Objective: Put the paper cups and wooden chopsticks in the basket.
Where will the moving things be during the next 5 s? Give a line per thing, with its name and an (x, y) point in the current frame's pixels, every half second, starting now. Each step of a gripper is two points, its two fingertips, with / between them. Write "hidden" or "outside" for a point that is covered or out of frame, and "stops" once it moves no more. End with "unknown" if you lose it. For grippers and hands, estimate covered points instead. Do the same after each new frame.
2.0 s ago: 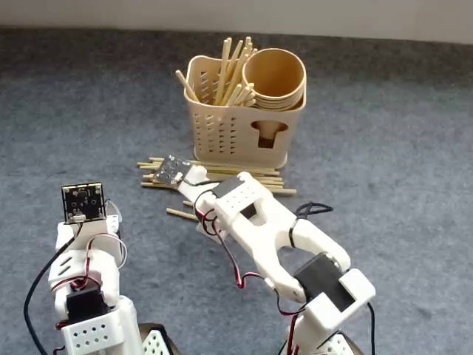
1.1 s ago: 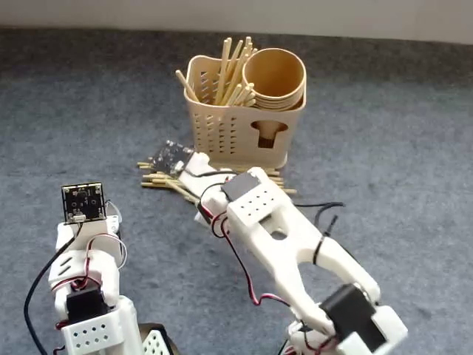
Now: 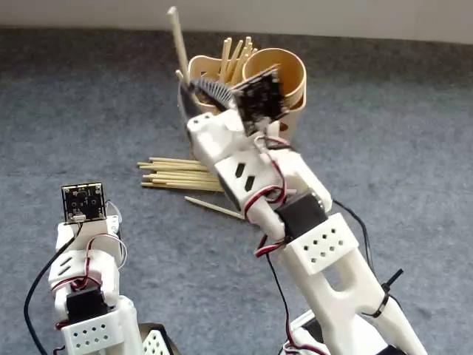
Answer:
wooden chopstick: (189, 92) (224, 22) (226, 33) (222, 78) (216, 88) (210, 97) (208, 101) stops
wooden chopstick: (246, 218) (246, 218) (246, 218) (246, 218) (246, 218) (246, 218) (246, 218) (246, 218) (246, 218) (243, 226) (238, 233)
right gripper: (183, 83)/(192, 81) (219, 7)/(231, 6) (222, 16)/(232, 17) (221, 43)/(237, 39) (215, 94)/(230, 88) (210, 145)/(223, 138) (209, 187)/(221, 180) (214, 203)/(225, 195) (218, 214)/(226, 205) (219, 219)/(225, 212) (216, 218)/(220, 213)

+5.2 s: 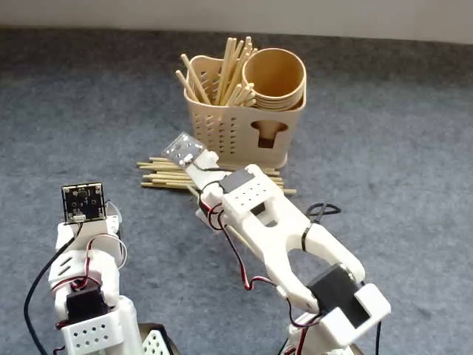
wooden chopstick: (236, 234) (223, 215) (210, 196) (205, 165) (219, 95) (225, 49) (223, 61) (224, 94) stops
right gripper: (214, 217)/(218, 212) (206, 199)/(212, 195) (198, 182)/(206, 179) (198, 149)/(208, 148) (215, 79)/(226, 79) (221, 34)/(232, 35) (218, 40)/(231, 40) (211, 73)/(228, 67) (201, 100)/(218, 89) (205, 130)/(218, 123) (210, 161)/(219, 156)

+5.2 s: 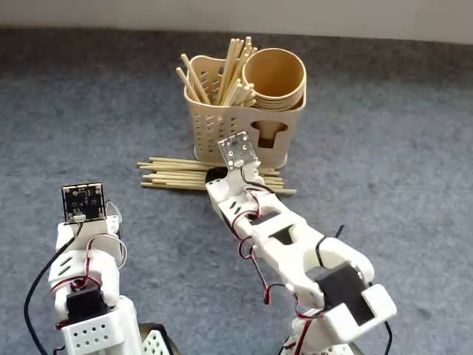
wooden chopstick: (208, 188) (207, 193) (206, 202) (205, 206) (205, 206) (205, 206) (205, 208) (205, 212) (205, 213) (205, 213) (209, 235)
wooden chopstick: (231, 188) (231, 196) (230, 210) (230, 216) (230, 216) (230, 216) (230, 217) (230, 218) (230, 219) (230, 219) (232, 223)
pile of wooden chopsticks: (213, 175) (213, 179) (214, 185) (214, 187) (214, 188) (214, 188) (214, 192) (214, 195) (214, 197) (215, 198) (216, 212)
right gripper: (211, 173)/(220, 169) (214, 182)/(221, 178) (213, 192)/(220, 188) (205, 188)/(212, 184) (187, 174)/(194, 171) (169, 161)/(176, 157) (166, 166)/(173, 162) (167, 176)/(173, 172) (160, 164)/(167, 160) (176, 168)/(182, 163) (186, 207)/(192, 202)

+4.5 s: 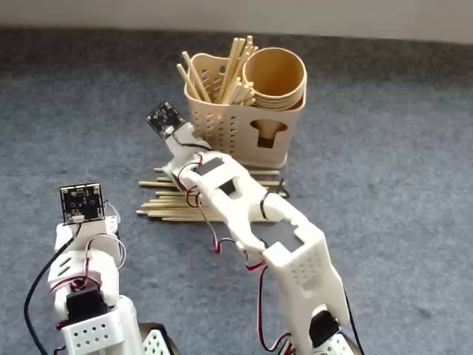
wooden chopstick: (205, 213) (209, 235) (210, 247) (210, 249) (210, 249) (210, 249) (210, 258) (214, 250) (217, 231) (217, 183) (217, 145)
pile of wooden chopsticks: (215, 198) (216, 212) stops
right gripper: (176, 168)/(182, 163) (186, 207)/(192, 202) (191, 216)/(197, 210) (209, 239)/(216, 232) (217, 248)/(223, 239) (214, 251)/(220, 243) (210, 260)/(215, 254) (217, 256)/(221, 250) (222, 238)/(227, 233) (215, 188)/(223, 185) (210, 140)/(220, 139)

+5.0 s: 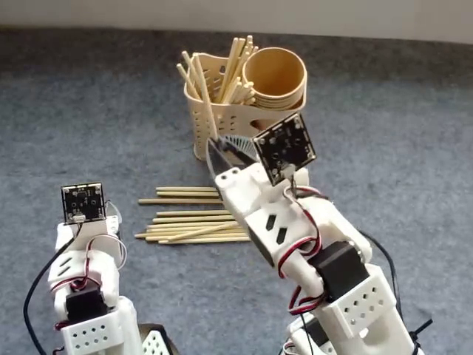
wooden chopstick: (217, 145) (222, 105) (228, 65) (226, 59) (218, 77) (209, 95) (206, 102) stops
left gripper: (92, 216)/(98, 216) (92, 216)/(98, 216) (92, 216)/(98, 216) (92, 216)/(98, 216) (92, 216)/(98, 216) (92, 216)/(98, 216) (92, 216)/(99, 216) (93, 216)/(100, 216) (112, 205)/(118, 206) (162, 201)/(168, 206) (213, 209)/(218, 216)
right gripper: (210, 140)/(220, 139) (216, 97)/(226, 96) (222, 54)/(232, 53) (224, 44)/(234, 42) (223, 55)/(235, 53) (223, 66)/(235, 63) (239, 102)/(249, 100) (267, 155)/(273, 155) (324, 152)/(329, 153) (352, 151)/(356, 151) (364, 152)/(368, 153)

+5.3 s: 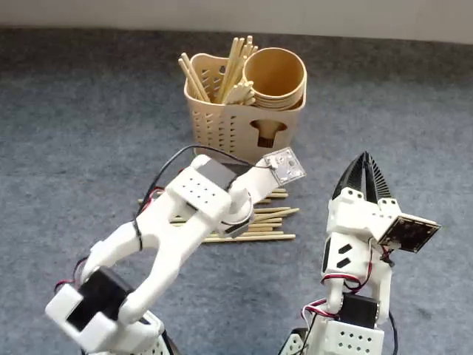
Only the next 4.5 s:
wooden chopstick: (234, 225) (234, 225) (232, 218) (228, 220) (223, 217) (220, 194) (211, 120) (193, 48) (199, 45) (209, 92)
left gripper: (232, 209)/(238, 219) (239, 214)/(245, 226) (239, 212)/(245, 220) (238, 211)/(242, 217) (233, 206)/(236, 212) (226, 185)/(231, 191) (210, 111)/(216, 115) (188, 35)/(197, 37) (188, 22)/(199, 23) (194, 41)/(207, 43)

